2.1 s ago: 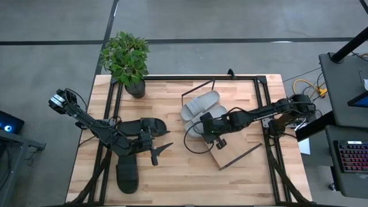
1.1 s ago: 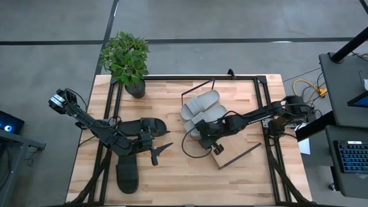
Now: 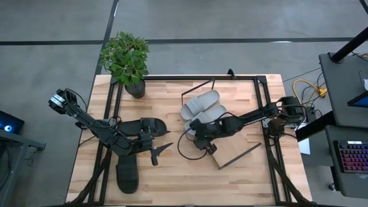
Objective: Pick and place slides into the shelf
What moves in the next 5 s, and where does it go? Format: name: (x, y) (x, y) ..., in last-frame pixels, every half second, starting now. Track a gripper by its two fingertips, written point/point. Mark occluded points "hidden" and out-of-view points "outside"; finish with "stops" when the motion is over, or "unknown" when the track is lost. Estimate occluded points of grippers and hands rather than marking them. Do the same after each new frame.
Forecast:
robot's left gripper: (170, 132)/(173, 142) (170, 132)/(173, 142) (170, 132)/(173, 142) (170, 132)/(173, 142) (170, 132)/(173, 142) (170, 132)/(173, 142) (170, 132)/(173, 142) (170, 132)/(173, 142) (170, 132)/(173, 142) (170, 132)/(173, 142) (159, 121)/(164, 128)
robot's right gripper: (193, 141)/(193, 141) (192, 138)/(192, 138) (191, 134)/(191, 134) (192, 135)/(192, 135) (196, 132)/(196, 132) (207, 133)/(207, 133) (209, 128)/(209, 128) (208, 130)/(208, 130) (200, 136)/(200, 136) stops

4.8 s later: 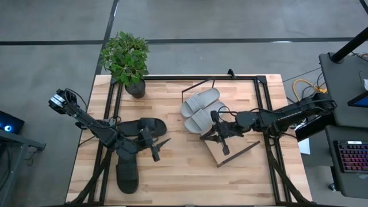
black slide sandal: (141, 128) (141, 128) (141, 128) (141, 128) (141, 128) (142, 128) (143, 128) (146, 125) (150, 122) (154, 118) (157, 113)
robot's left gripper: (167, 128)/(170, 137) (149, 121)/(155, 126) (140, 126)/(147, 129) (133, 126)/(140, 128) (138, 130)/(144, 132) (139, 129)/(145, 131) (144, 128)/(149, 131) (145, 126)/(150, 128) (149, 127)/(149, 127) (156, 126)/(156, 126) (158, 121)/(158, 121)
robot's right gripper: (200, 138)/(200, 138) (200, 138)/(200, 138) (200, 138)/(200, 138) (200, 138)/(200, 138) (200, 138)/(200, 138) (200, 138)/(200, 138) (200, 138)/(200, 138) (200, 138)/(200, 138) (200, 138)/(200, 138) (200, 132)/(200, 132) (201, 131)/(201, 129)

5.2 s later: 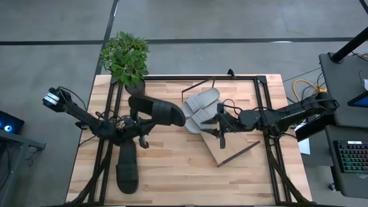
black slide sandal: (157, 110) (163, 111) (168, 112) (171, 112) (174, 113) (183, 110) (192, 108) (201, 107) (214, 113) (226, 118) (225, 126)
robot's left gripper: (158, 120)/(158, 120) (167, 123)/(167, 123) (175, 125)/(175, 125) (178, 124)/(178, 124) (178, 124)/(179, 125) (175, 119)/(181, 129) (162, 117)/(171, 129) (158, 124)/(166, 137) stops
robot's right gripper: (201, 130)/(200, 125) (198, 126)/(199, 118) (198, 124)/(199, 116) (198, 119)/(199, 115) (198, 118)/(199, 116) (198, 117)/(199, 116) (207, 111)/(207, 110) (225, 103)/(225, 102) (244, 103)/(244, 102) (246, 111)/(247, 110) (243, 121)/(243, 120)

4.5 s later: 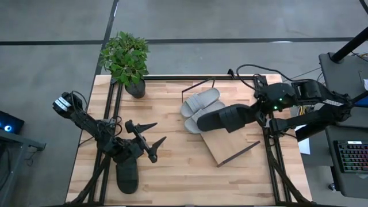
black slide sandal: (226, 118) (225, 126) (223, 131) (221, 133) (220, 133) (221, 130) stops
robot's right gripper: (246, 111)/(247, 110) (243, 121)/(243, 120) (238, 124)/(238, 123) (236, 122)/(236, 121) (233, 121)/(234, 120) (235, 117)/(235, 116) (235, 117)/(235, 117) (234, 116)/(236, 114) (236, 113)/(239, 110) (237, 111)/(238, 108) (234, 121)/(234, 121)

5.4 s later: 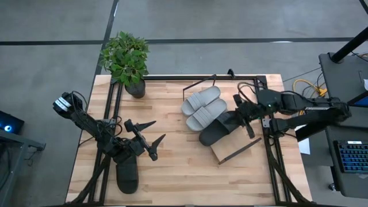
black slide sandal: (128, 167) (128, 167) (128, 167) (128, 167) (128, 167) (128, 167) (128, 167) (128, 167) (128, 167) (132, 163) (142, 146)
robot's left gripper: (157, 122)/(165, 134) (156, 123)/(164, 136) (148, 127)/(157, 139) (154, 141)/(160, 156) (168, 172)/(164, 188) (138, 159)/(144, 170) (127, 159)/(132, 169) (128, 166)/(132, 176) (130, 170)/(131, 174) (140, 172)/(140, 172) (149, 154)/(149, 154)
robot's right gripper: (224, 123)/(224, 123) (217, 139)/(217, 139) (208, 146)/(208, 146) (209, 145)/(209, 145) (209, 146)/(209, 146) (210, 146)/(210, 146) (210, 146)/(210, 146) (210, 146)/(210, 146) (210, 146)/(210, 146) (210, 146)/(210, 146) (209, 133)/(209, 133)

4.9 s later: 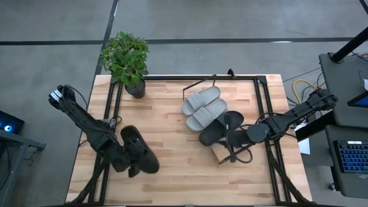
black slide sandal: (140, 149) (149, 134) (157, 127) (167, 126) (176, 126) (179, 126) (179, 126) (185, 124) (203, 120) (220, 117) (224, 120)
robot's left gripper: (147, 160)/(147, 160) (160, 142)/(160, 142) (166, 136)/(166, 136) (176, 139)/(176, 139) (186, 139)/(186, 139) (189, 139)/(189, 139) (189, 138)/(189, 138) (189, 136)/(190, 140) (182, 129)/(187, 140) (176, 127)/(183, 137) (175, 126)/(182, 136)
robot's right gripper: (209, 142)/(209, 142) (209, 128)/(209, 128) (207, 140)/(207, 132) (206, 136)/(206, 126) (206, 136)/(206, 125) (206, 135)/(206, 126) (206, 127)/(206, 126) (209, 124)/(209, 122) (226, 114)/(227, 113) (242, 115)/(242, 113) (249, 118)/(249, 117)

